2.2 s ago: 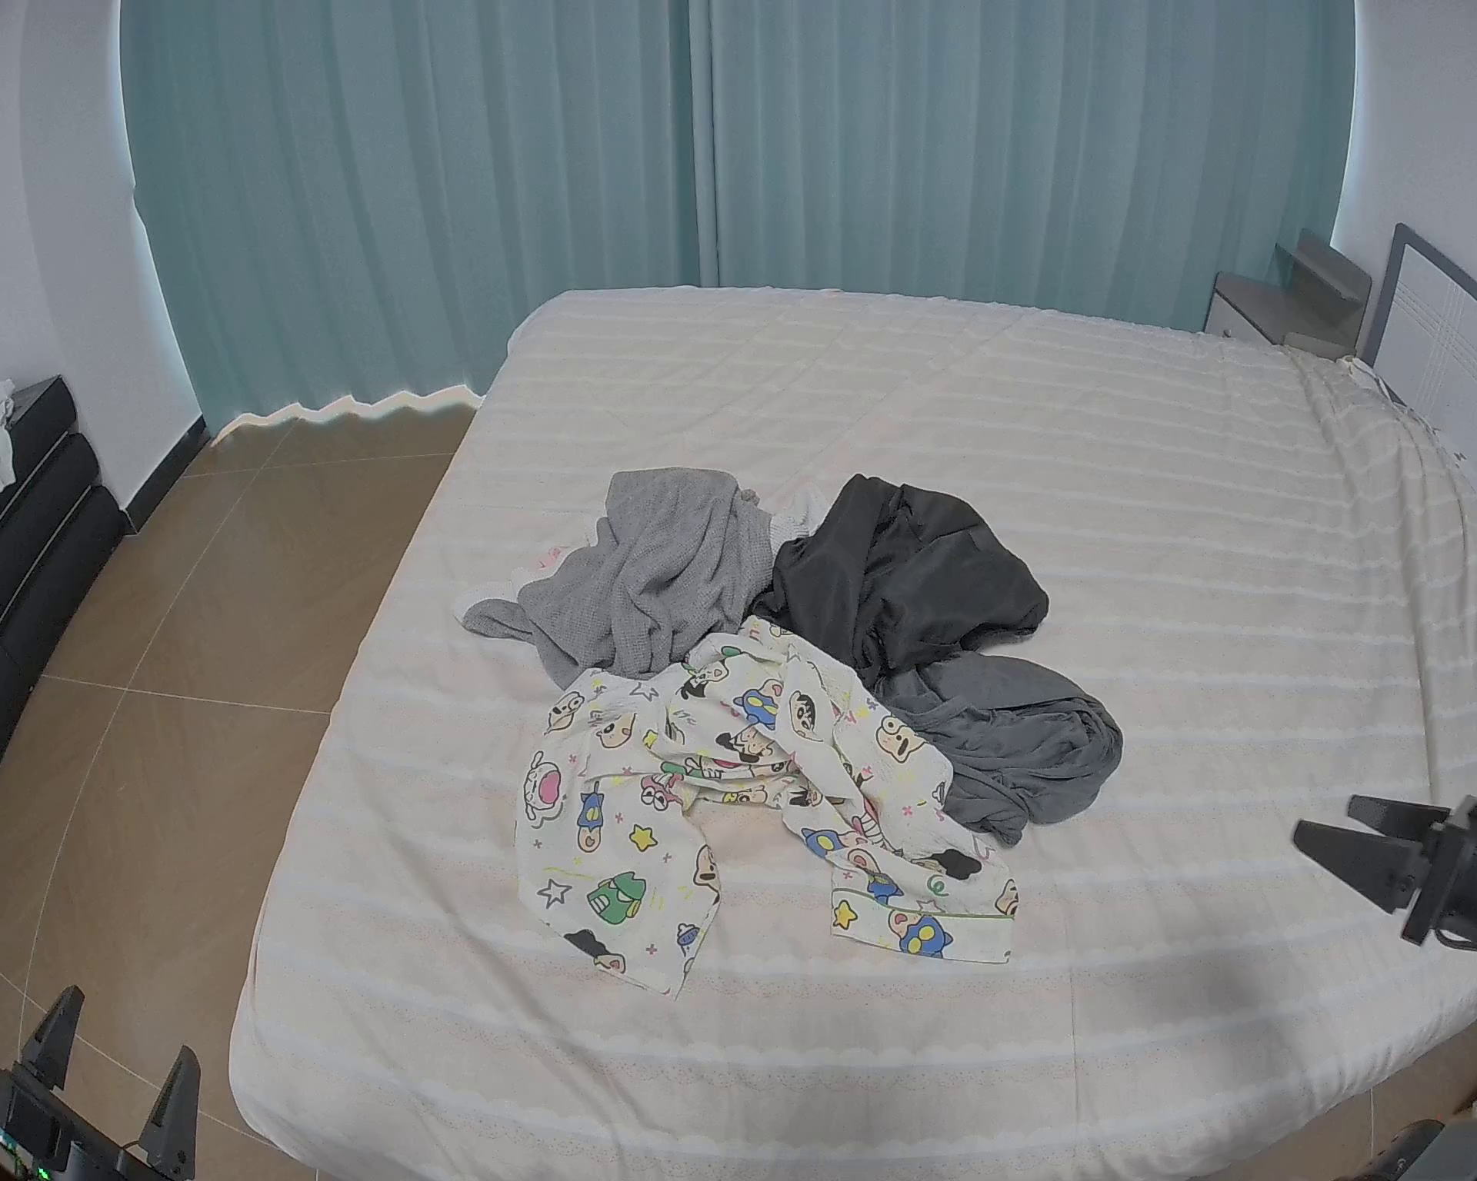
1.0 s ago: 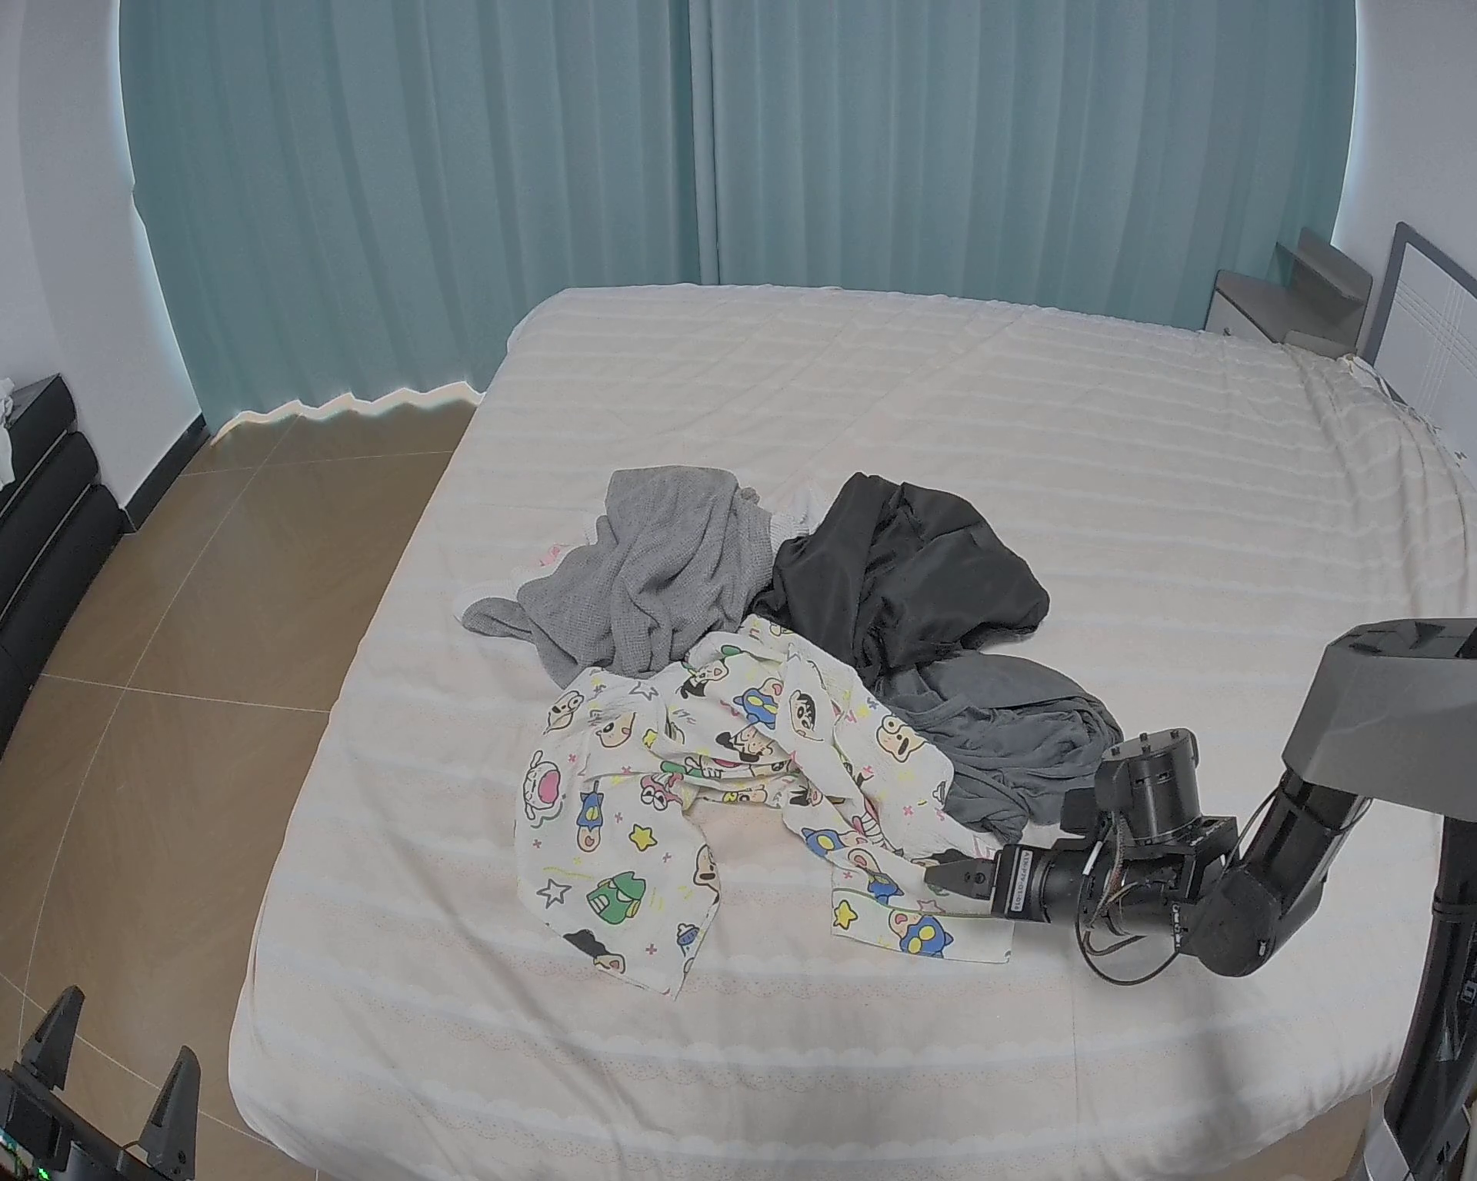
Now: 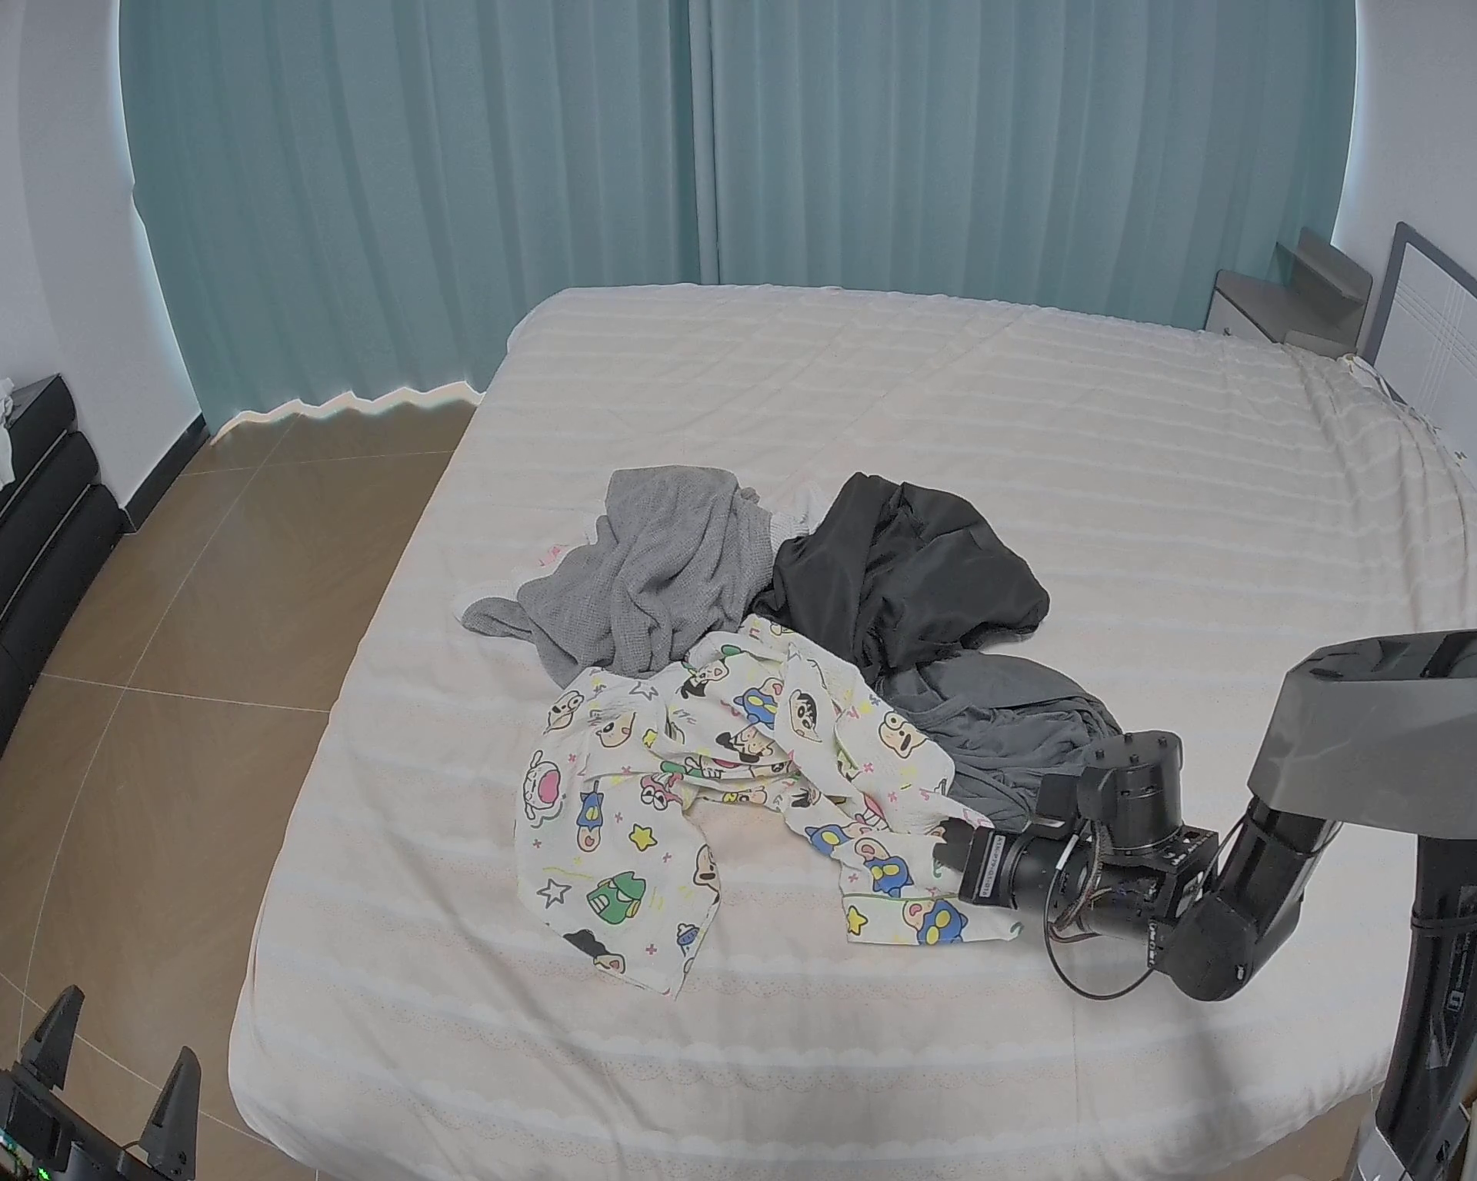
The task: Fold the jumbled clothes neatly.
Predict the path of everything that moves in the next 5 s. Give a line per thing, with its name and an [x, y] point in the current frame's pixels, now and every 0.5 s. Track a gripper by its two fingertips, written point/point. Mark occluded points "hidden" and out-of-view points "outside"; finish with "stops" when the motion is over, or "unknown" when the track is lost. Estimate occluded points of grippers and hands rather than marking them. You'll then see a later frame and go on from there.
white cartoon-print pajama shirt: [745, 798] [767, 774] [798, 747] [953, 595] [932, 579] [882, 582] [858, 593] [852, 598] [866, 587] [878, 583] [896, 596]
robot's left gripper: [77, 997]/[182, 1057] [78, 997]/[186, 1060] outside/[59, 982] [197, 887]/[282, 1039] [402, 951]/[478, 1113] [549, 873]/[661, 996] [670, 869]/[812, 962] [657, 834]/[811, 883] [605, 841]/[755, 888] [608, 834]/[749, 876] [636, 881]/[644, 884]
robot's right gripper: [936, 839]/[940, 840] [976, 741]/[979, 742] [1017, 575]/[1019, 576] [1067, 81]/[1068, 88] [970, 36]/[972, 43] [895, 41]/[898, 48] [844, 73]/[848, 80] [852, 79]/[856, 86] [886, 78]/[890, 85] [898, 71]/[902, 78] [947, 92]/[951, 99]

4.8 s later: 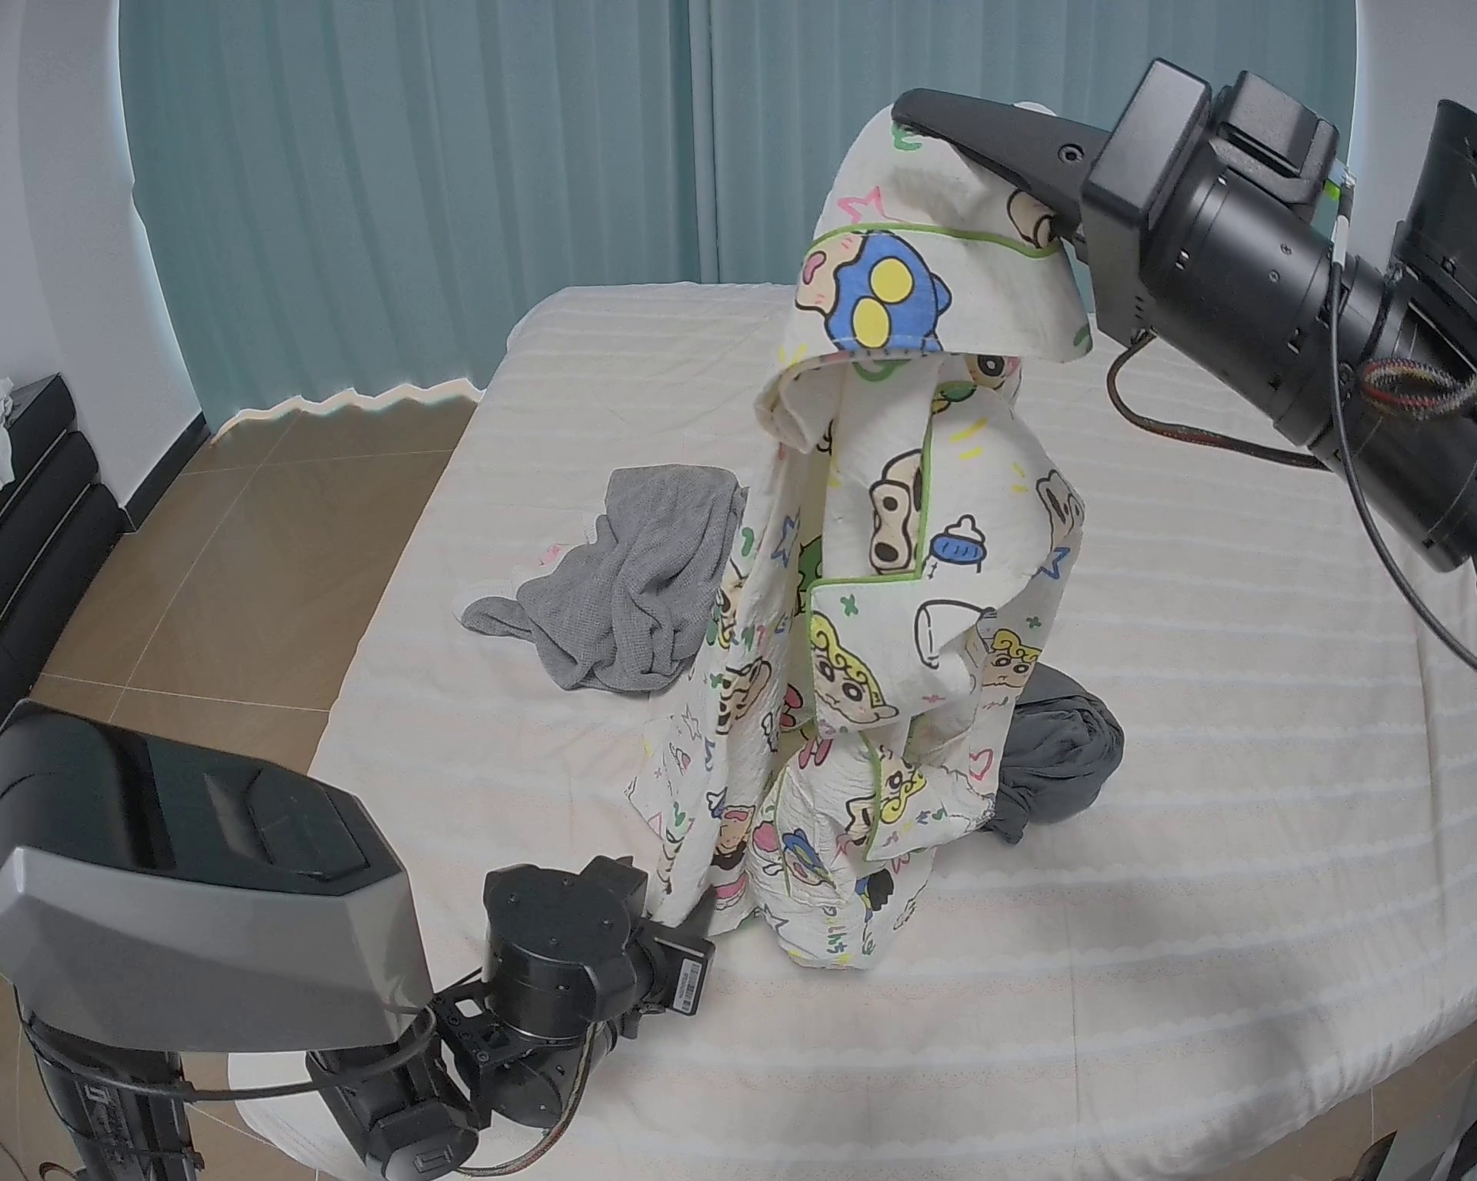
white cartoon-print pajama shirt: [884, 586] [914, 611] [935, 680] [865, 565] [844, 603] [822, 641] [789, 657] [794, 637] [814, 662] [826, 671] [830, 675]
robot's left gripper: [624, 858]/[705, 884] [630, 864]/[636, 866] [504, 726]/[510, 726] [358, 344]/[364, 340] [185, 55]/[190, 48] [228, 485]/[233, 482] [183, 407]/[187, 403] [193, 397]/[198, 393] [206, 395]/[211, 391] [213, 406]/[218, 402] [216, 415]/[221, 411]
robot's right gripper: [916, 77]/[920, 84] [988, 119]/[991, 125] [1127, 279]/[1130, 283] [1261, 209]/[1263, 214] [1355, 99]/[1356, 104] [1325, 325]/[1326, 329] [1342, 307]/[1342, 311] [1355, 304]/[1354, 309] [1389, 310]/[1388, 314] [1404, 318]/[1403, 322] [1407, 331]/[1406, 335]

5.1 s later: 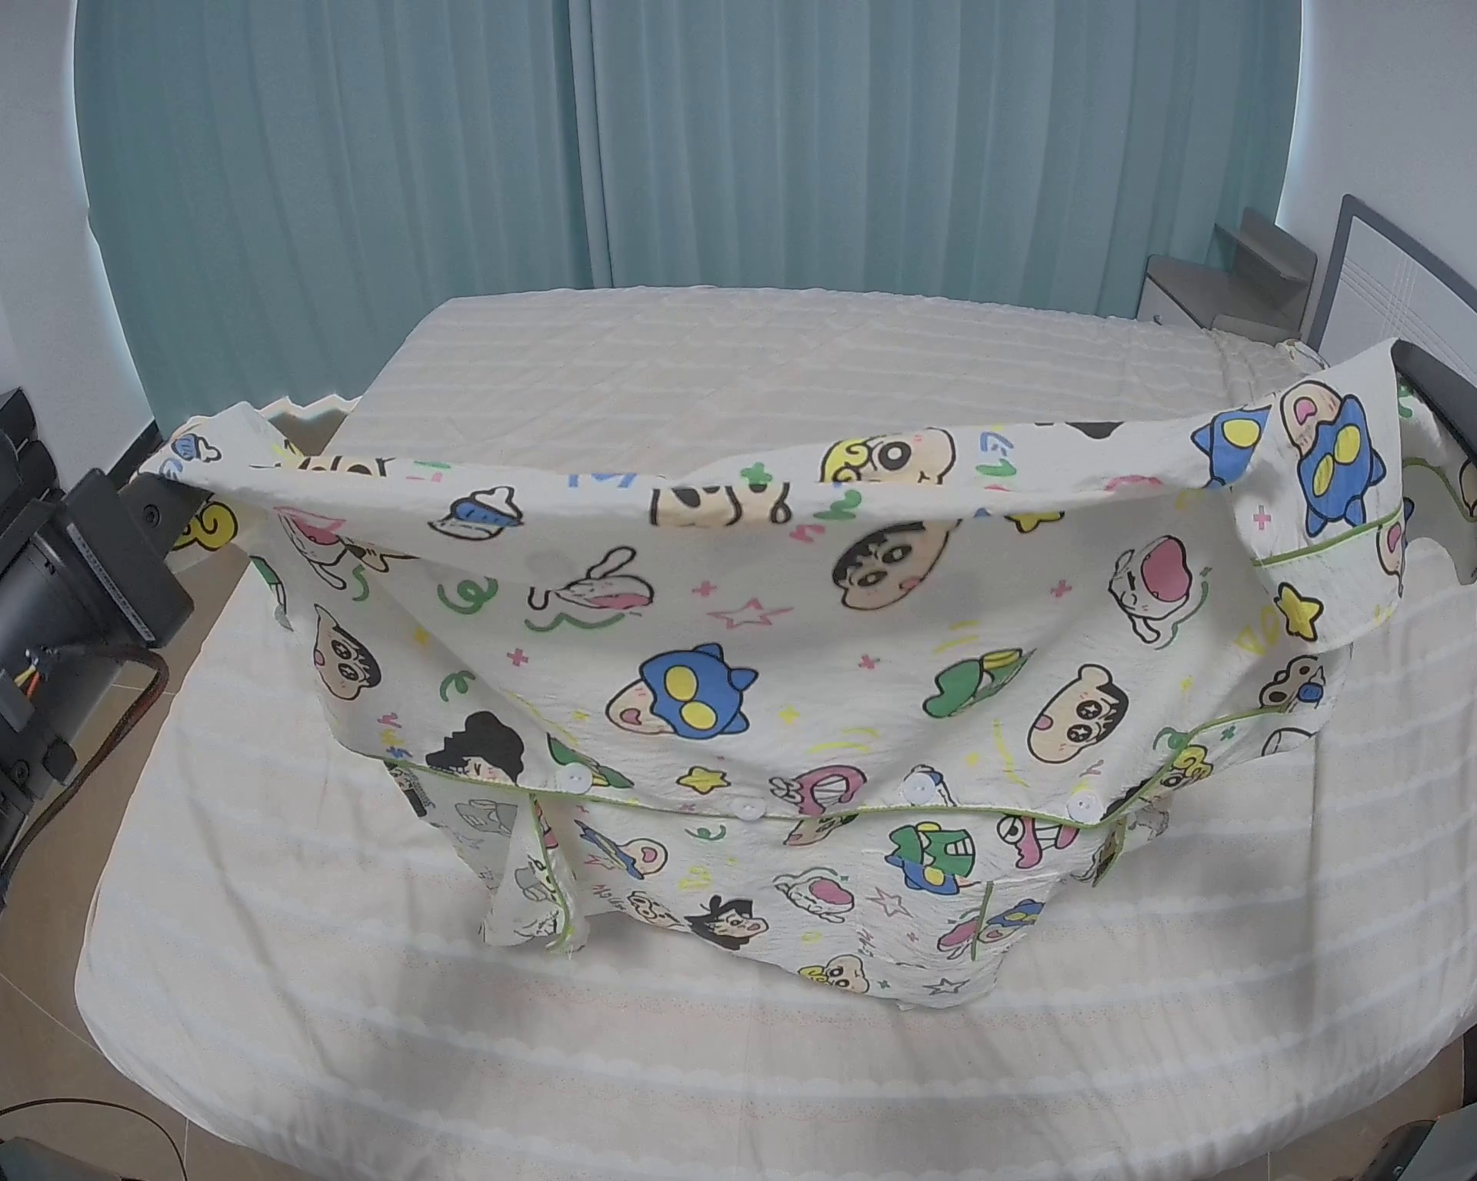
white cartoon-print pajama shirt: [831, 676] [840, 680] [840, 655] [853, 675] [870, 693] [882, 674] [893, 684] [893, 677] [885, 671] [842, 671] [812, 844]
robot's left gripper: [216, 415]/[221, 412] [219, 425]/[224, 422] [217, 435]/[221, 432] [231, 438]/[235, 435] [232, 435]/[237, 433] [231, 431]/[237, 429] [230, 432]/[236, 430] [229, 436]/[234, 434] [211, 460]/[216, 459] [121, 448]/[125, 445] [138, 595]/[142, 595]
robot's right gripper: [1407, 331]/[1406, 335] [1417, 327]/[1416, 332] [1430, 332]/[1429, 337] [1440, 329]/[1439, 334] [1450, 342]/[1448, 347] [1475, 358]/[1475, 362] outside outside outside outside outside

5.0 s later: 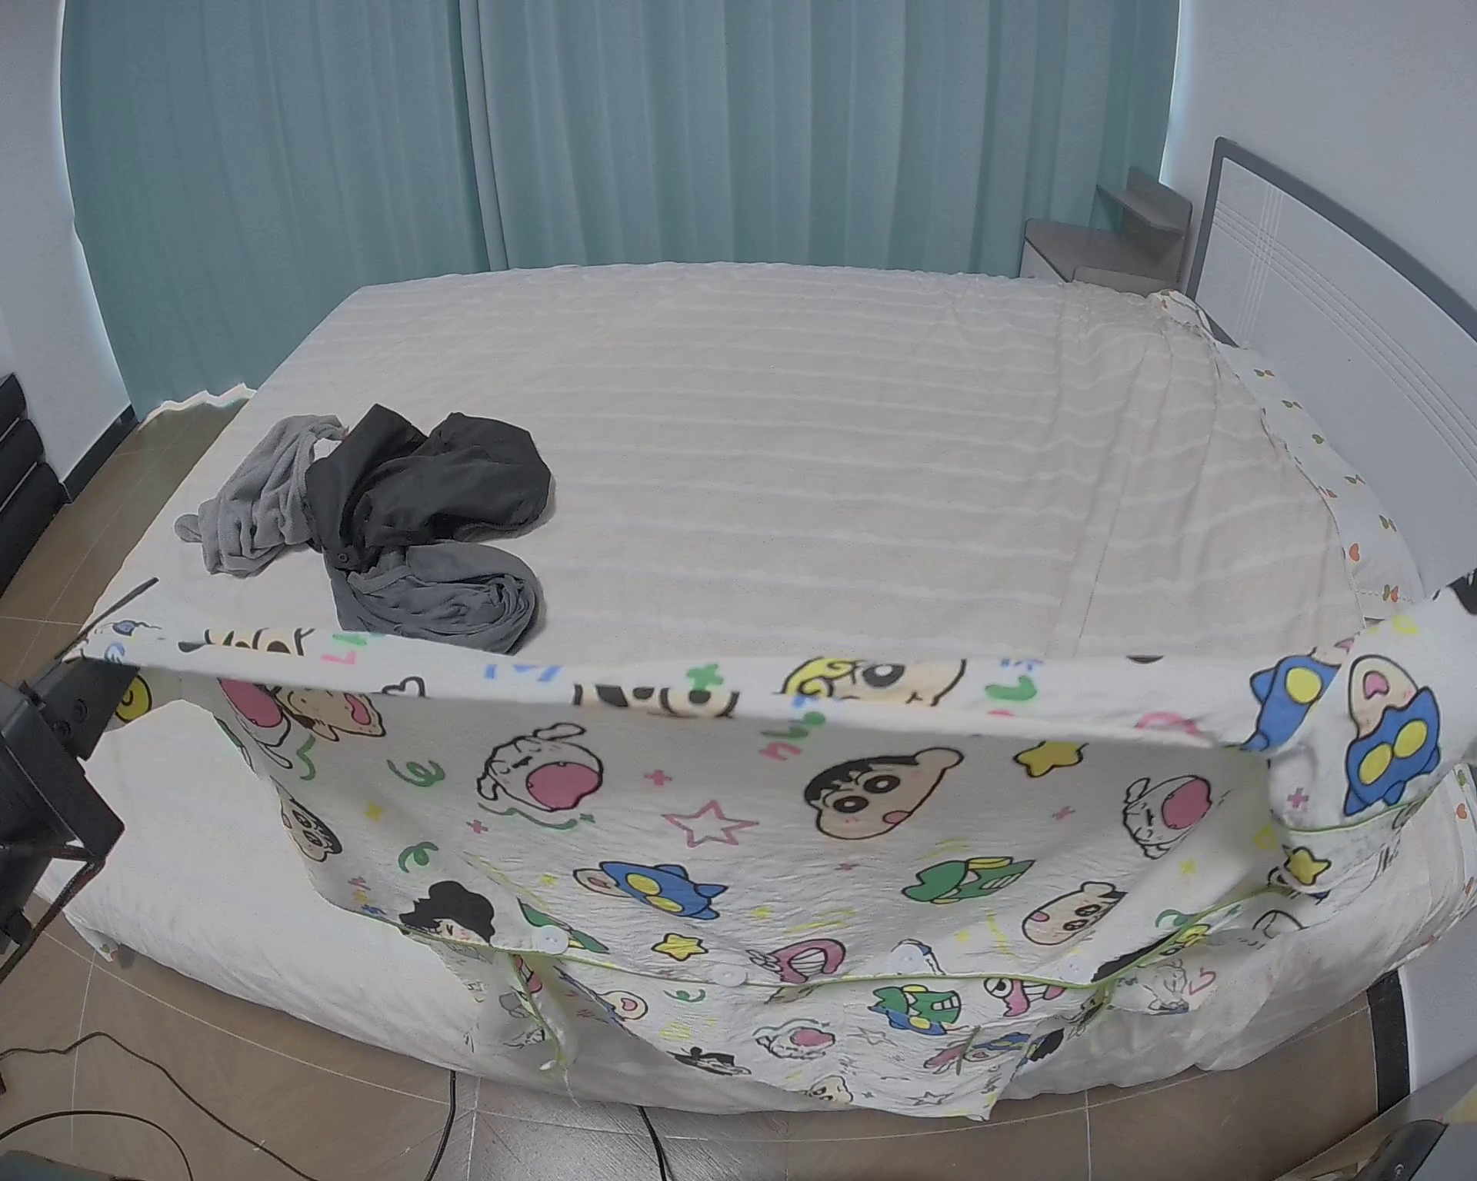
white cartoon-print pajama shirt: [812, 844] [831, 858] [827, 881] [839, 910] [834, 923] [824, 932] stops
robot's left gripper: [138, 595]/[142, 595] [223, 621]/[229, 621] [319, 580]/[326, 579] [446, 617]/[452, 617] [524, 632]/[530, 631] [552, 645]/[559, 643] [485, 661]/[576, 621] [420, 676]/[507, 621] [416, 814]/[480, 746] [442, 985]/[451, 925] [427, 1016]/[431, 956]
robot's right gripper: outside [1418, 587]/[1417, 589] [1329, 546]/[1331, 548] [1233, 559]/[1235, 561] [1165, 594]/[1167, 596] [1110, 616]/[1114, 619] [1095, 567]/[1143, 628] [1157, 528]/[1177, 613] [1134, 595]/[1156, 688] [1069, 680]/[1106, 769] [1032, 701]/[1081, 780]

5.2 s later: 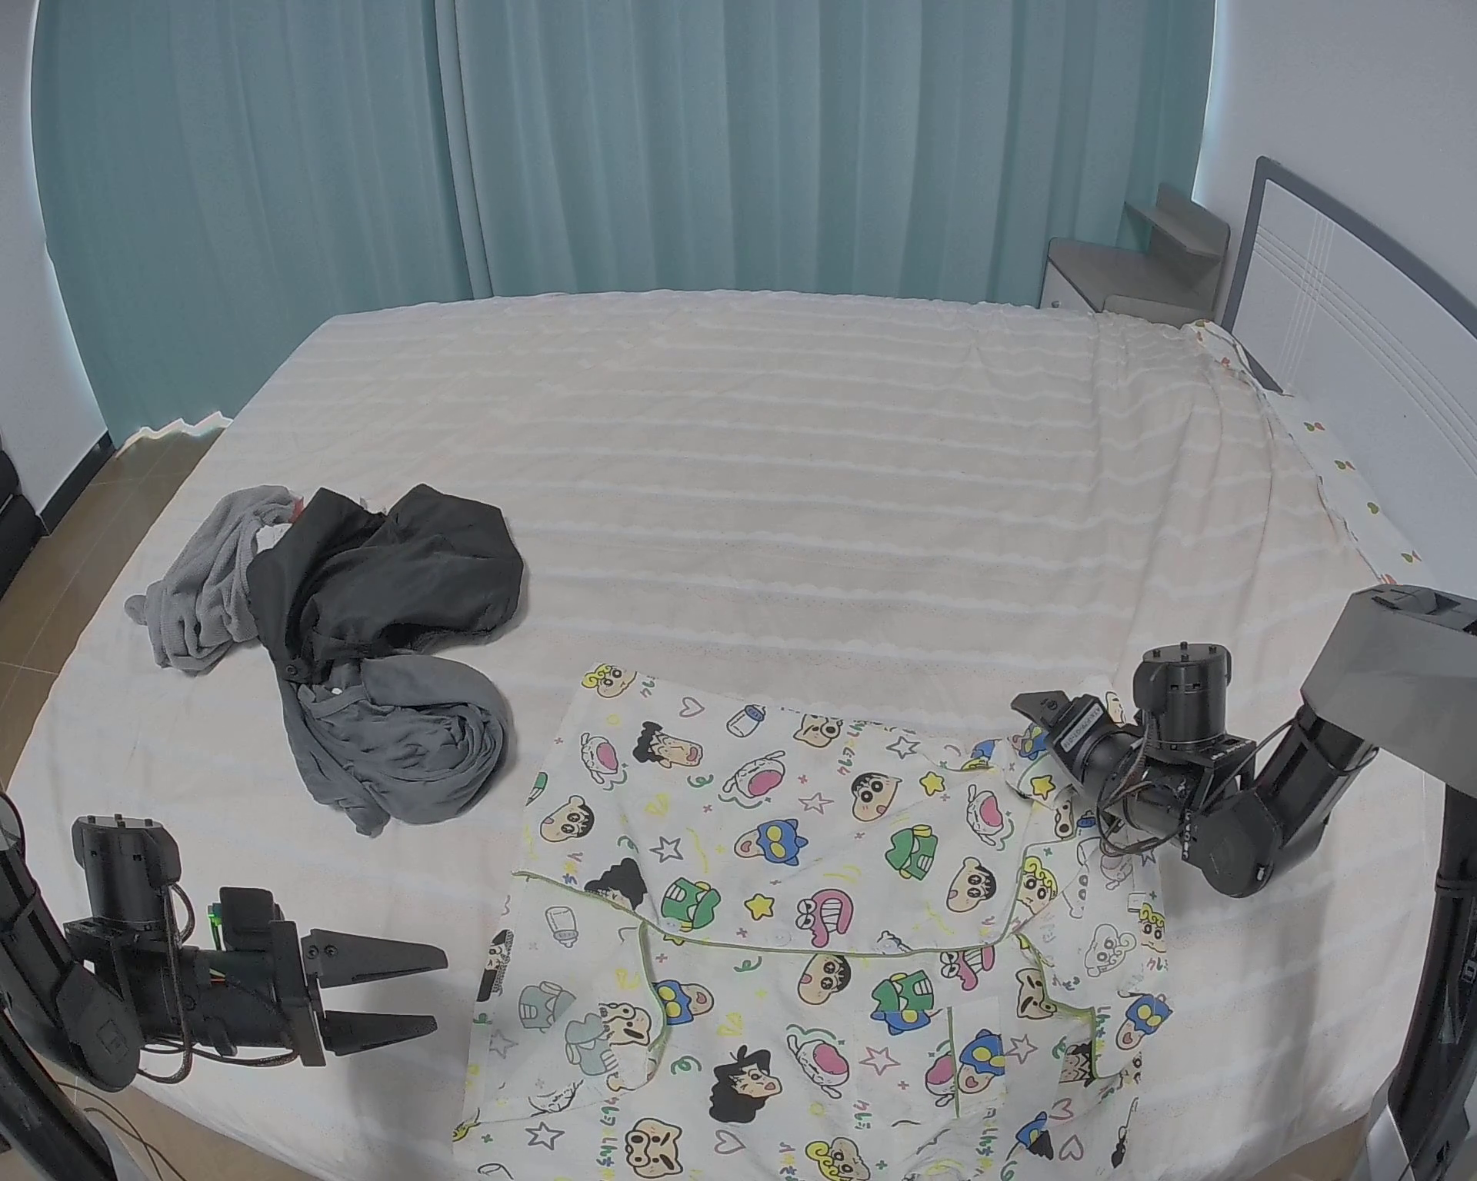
robot's right gripper: [1018, 693]/[1071, 767] [1032, 645]/[1084, 723] [1015, 432]/[1059, 518] [1002, 554]/[1061, 626] [1029, 683]/[1081, 761] [983, 674]/[1038, 743] [974, 479]/[1025, 550] [1026, 541]/[1085, 607] [1142, 728]/[1187, 788] [1145, 824]/[1190, 866] [1123, 849]/[1169, 885]

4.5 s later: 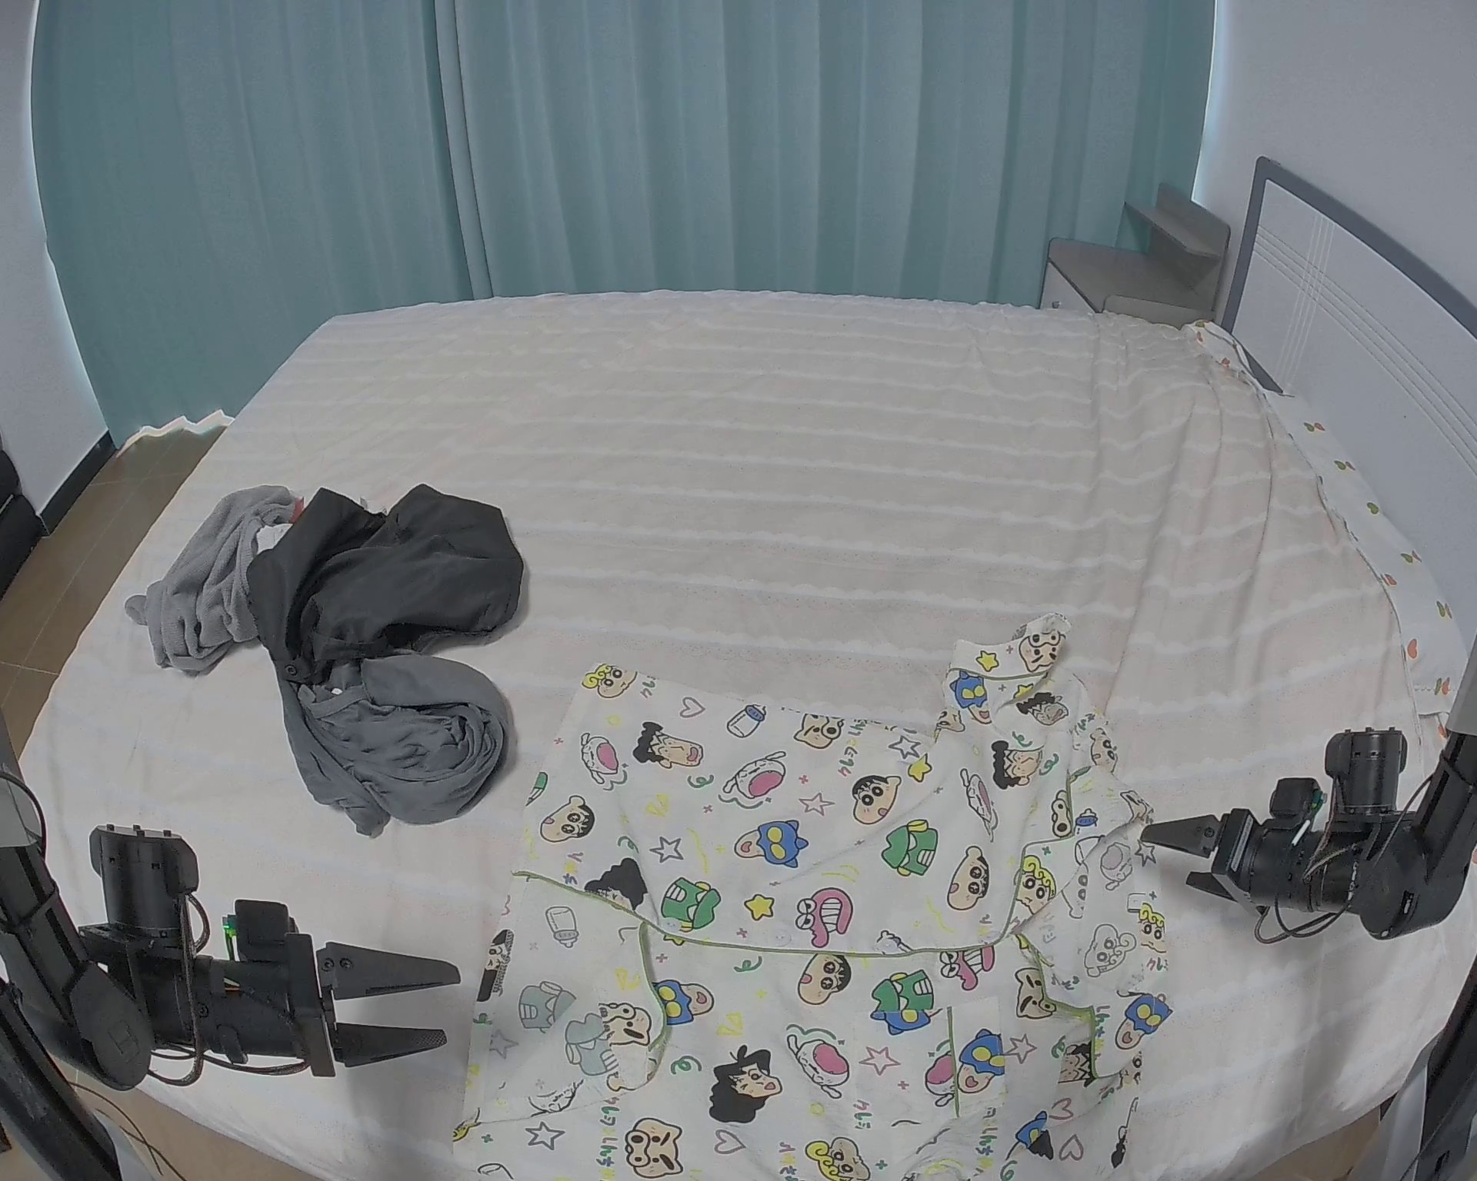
white cartoon-print pajama shirt: [831, 930] [831, 930] [833, 930] [836, 930] [842, 928] [865, 924] [888, 921] stops
robot's left gripper: [438, 1032]/[445, 973] [440, 1035]/[449, 978] [440, 1035]/[449, 978] [440, 1035]/[449, 978] [441, 1035]/[450, 979] [441, 1036]/[451, 979] [442, 1036]/[451, 979] [442, 1036]/[451, 979] [478, 1037]/[514, 994] [593, 994]/[701, 976] [689, 1001]/[807, 1029]
robot's right gripper: [1145, 824]/[1190, 866] [1123, 849]/[1169, 885] [1113, 866]/[1157, 900] [1139, 880]/[1141, 881] [1191, 858]/[1193, 860] [1238, 834]/[1239, 836] [1265, 850]/[1267, 852] [1281, 858]/[1284, 859] [1256, 836]/[1315, 868] [1257, 813]/[1318, 843] [1245, 808]/[1309, 833]

